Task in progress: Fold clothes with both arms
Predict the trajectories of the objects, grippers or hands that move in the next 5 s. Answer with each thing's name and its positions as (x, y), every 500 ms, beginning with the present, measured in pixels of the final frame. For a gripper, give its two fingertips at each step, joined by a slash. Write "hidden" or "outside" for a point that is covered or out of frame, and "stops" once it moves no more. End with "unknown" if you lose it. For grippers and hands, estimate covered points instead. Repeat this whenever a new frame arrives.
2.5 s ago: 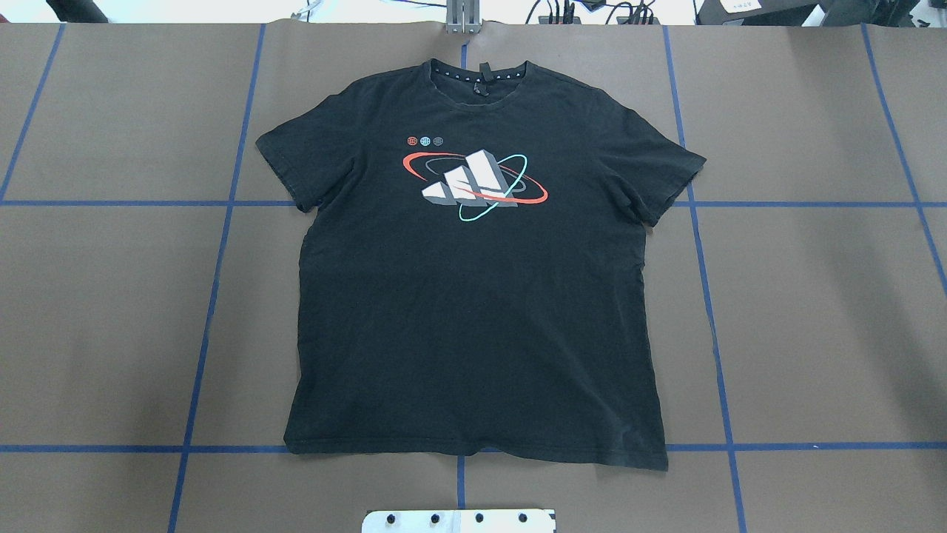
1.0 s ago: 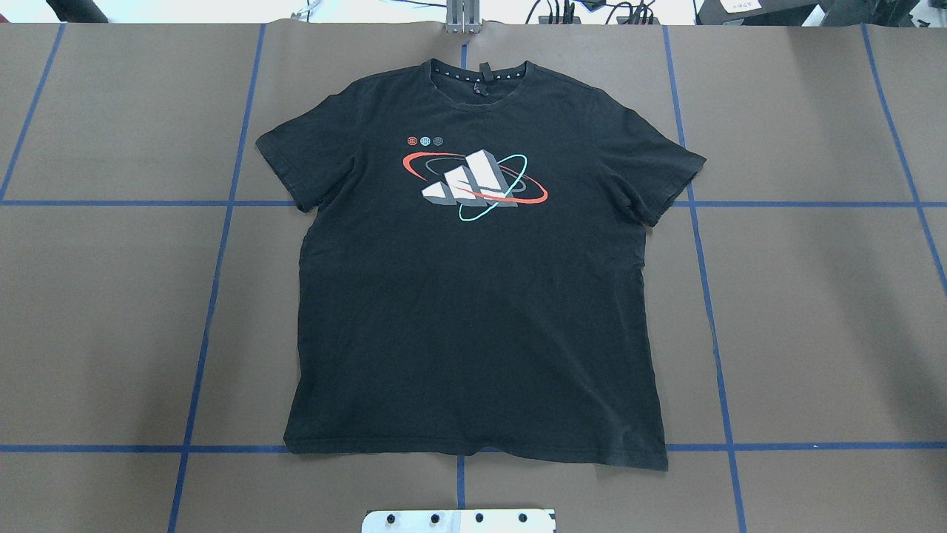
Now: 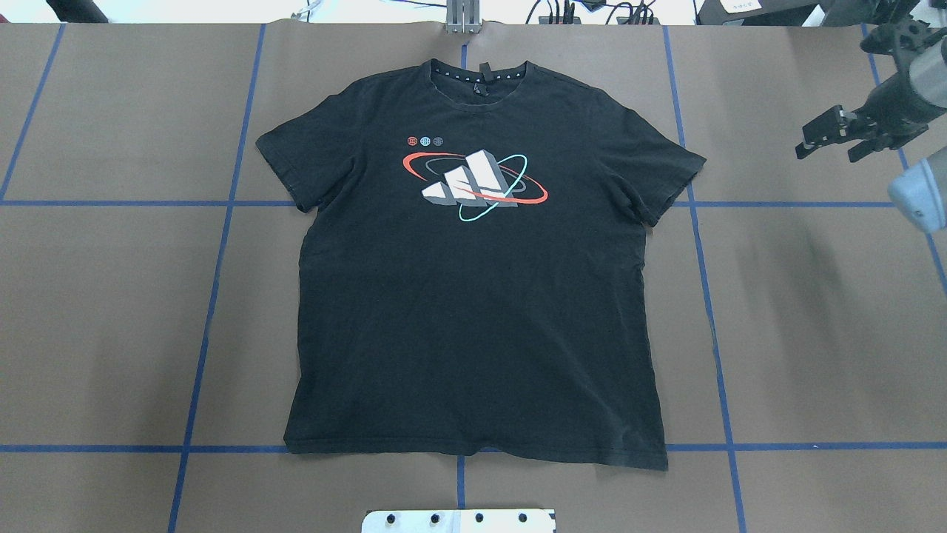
robot's right gripper: (805, 155)/(854, 157) (745, 147)/(790, 147) (703, 146)/(747, 146) (691, 155)/(731, 155) (687, 158)/(723, 158) (695, 161)/(711, 161) (696, 158)/(696, 158) (645, 147)/(645, 147) (580, 148)/(580, 148) (558, 156)/(558, 156) (549, 155)/(560, 158)

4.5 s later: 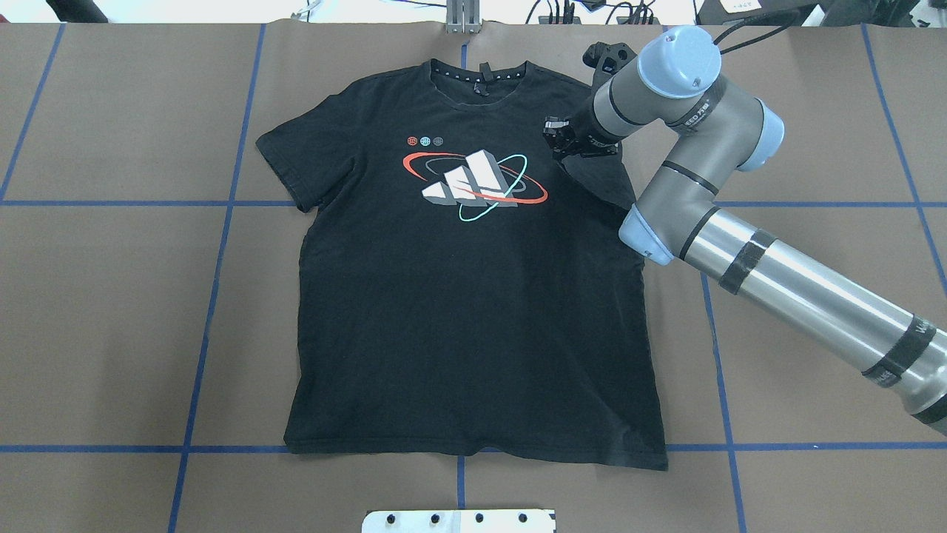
robot's left gripper: outside outside (58, 101)/(104, 106) (166, 113)/(208, 110) (224, 128)/(261, 123) (243, 140)/(269, 136) (248, 141)/(270, 138) (250, 144)/(268, 141) (252, 146)/(268, 144) (264, 141)/(265, 141) (306, 118)/(306, 118)
robot's right gripper: (558, 156)/(558, 156) (549, 155)/(560, 158) (550, 167)/(595, 179) (580, 187)/(626, 199) (586, 188)/(633, 200) (586, 187)/(633, 200) (587, 187)/(634, 199) (588, 187)/(634, 200) (589, 188)/(635, 200) (592, 190)/(638, 202) (597, 187)/(643, 200)

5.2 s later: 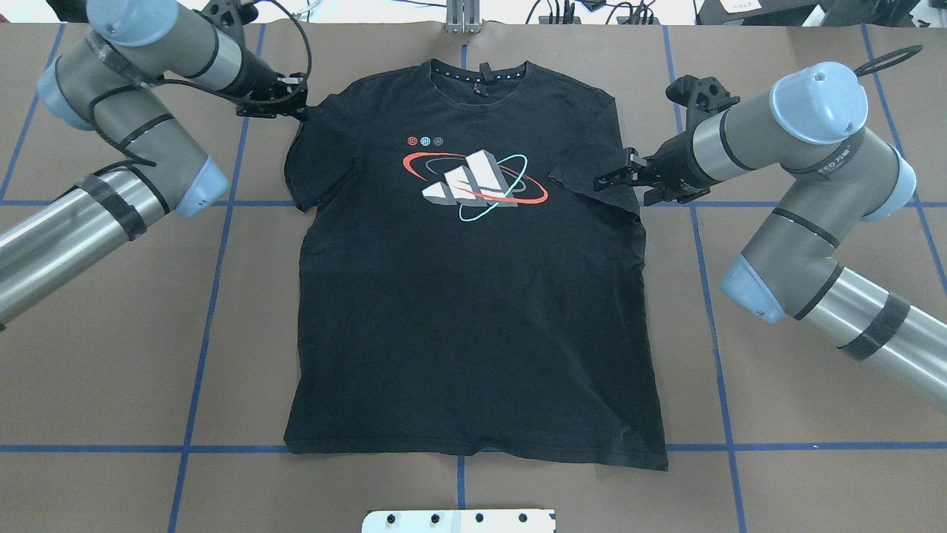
robot's left gripper: (341, 122)/(341, 122) (376, 127)/(376, 127) (376, 128)/(391, 121) (373, 132)/(410, 113) (364, 144)/(402, 124) (362, 146)/(400, 125) (362, 146)/(400, 125) (359, 148)/(398, 127) stops
robot's right gripper: (598, 187)/(644, 200) (599, 187)/(646, 200) (599, 188)/(645, 201) (600, 197)/(645, 222) (615, 293)/(659, 326) (625, 389)/(670, 422) (633, 424)/(676, 457) (635, 431)/(676, 464) (637, 437)/(675, 468) (639, 440)/(672, 468) (653, 456)/(657, 459)

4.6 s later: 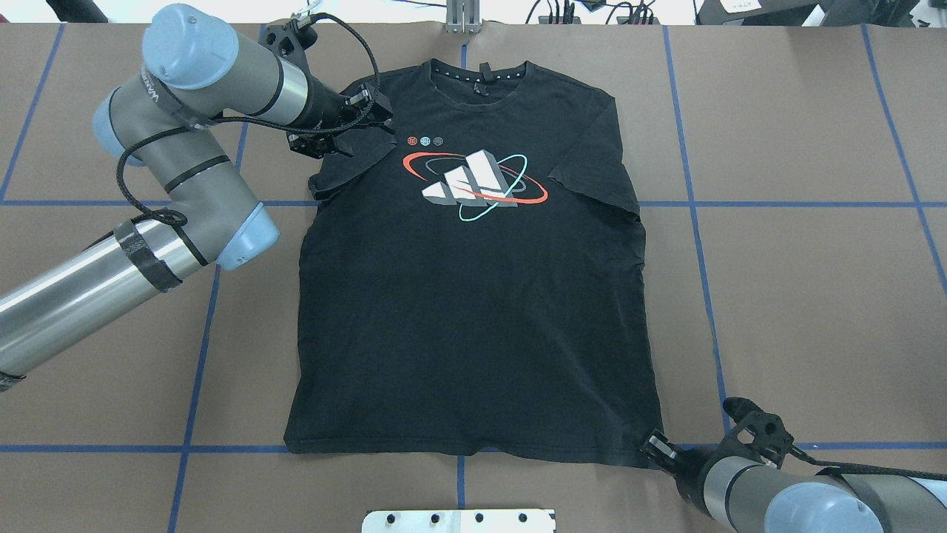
black printed T-shirt: (475, 271) (475, 271) (478, 275) (479, 278) (479, 278) (479, 278) (479, 278) (479, 278) (479, 278) (477, 283) (473, 290)
robot's left gripper: (353, 151)/(392, 131) (353, 152)/(392, 132) (338, 163)/(375, 140) (322, 243)/(360, 215) (294, 331)/(335, 308) (283, 393)/(323, 378) (276, 415)/(313, 403) (279, 427)/(314, 416) (281, 435)/(313, 425) (291, 433)/(301, 430) (290, 446)/(291, 445)
robot's right gripper: (642, 443)/(667, 464) (658, 459)/(660, 460) (668, 466)/(670, 467) (665, 474)/(666, 475) (669, 459)/(671, 461) stops

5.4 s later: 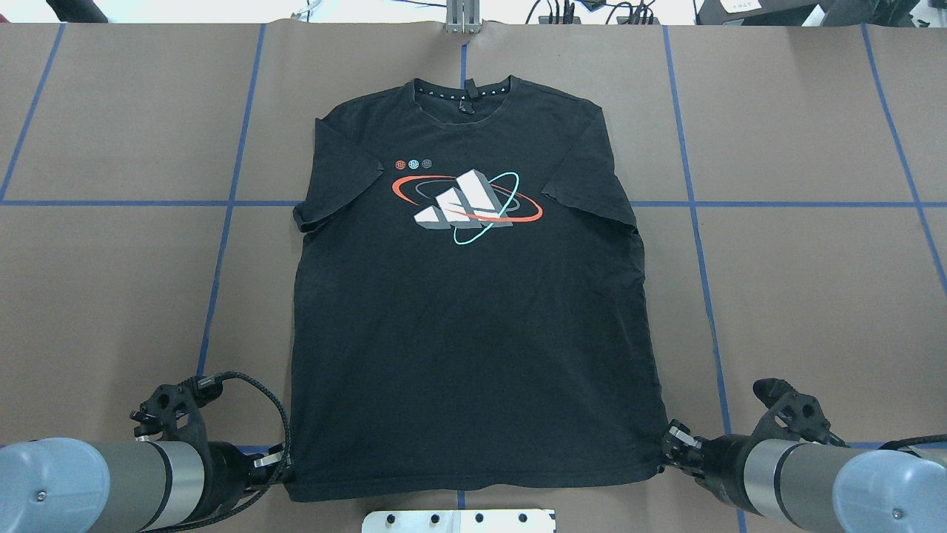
black printed T-shirt: (471, 296) (470, 271) (469, 247) (466, 229) (462, 211) (460, 198) (458, 193) (457, 188) stops
robot's left gripper: (290, 469)/(291, 469) (287, 432)/(288, 431) (289, 311)/(290, 311) (269, 231)/(270, 230) (274, 178)/(275, 177) (278, 154)/(279, 154) (285, 140)/(286, 139) (283, 137)/(283, 137) (277, 134)/(283, 130) (269, 122)/(287, 108) (268, 113)/(288, 98)
robot's right gripper: (665, 454)/(666, 455) (664, 394)/(665, 395) (649, 283)/(651, 284) (650, 202)/(651, 203) (635, 151)/(636, 153) (625, 130)/(626, 131) (613, 121)/(614, 122) (608, 110)/(609, 111) (600, 103)/(605, 107) (591, 97)/(610, 112) (608, 152)/(635, 174)

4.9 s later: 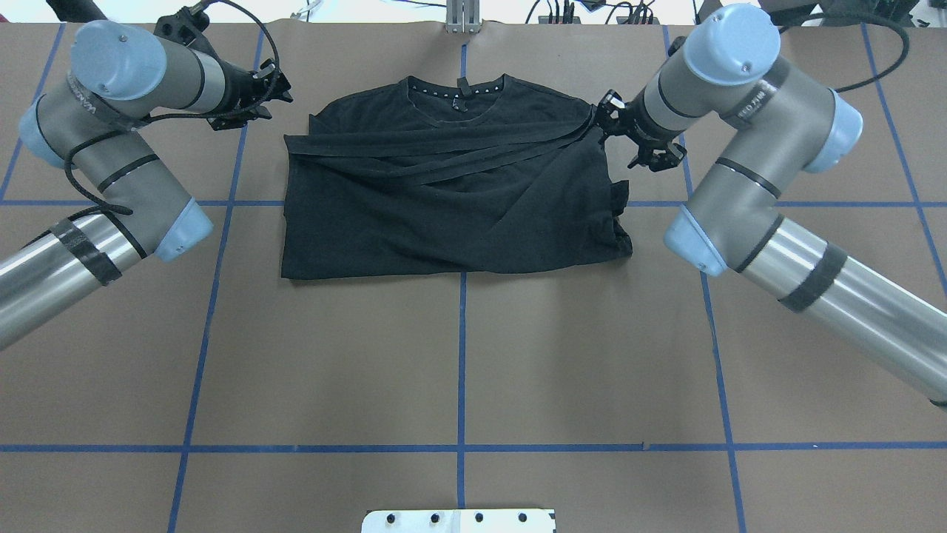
black printed T-shirt: (456, 185) (456, 185) (456, 185) (456, 185) (456, 185) (491, 223) (528, 282) (552, 336) stops
robot's left gripper: (268, 113)/(288, 98) (266, 113)/(286, 98) (266, 113)/(286, 98) (264, 115)/(284, 99) (263, 115)/(284, 100) (267, 112)/(288, 97) (275, 110)/(296, 93) (287, 127)/(310, 108) (289, 187)/(314, 163) (316, 263)/(343, 241) (328, 292)/(355, 272)
robot's right gripper: (604, 142)/(630, 163) (614, 205)/(645, 229) (604, 228)/(635, 251) (606, 237)/(626, 252) (616, 244)/(617, 245) (655, 287)/(656, 288) (661, 426)/(663, 427) (656, 519)/(683, 531) (640, 394)/(701, 432) (633, 315)/(690, 357) (625, 295)/(679, 336)

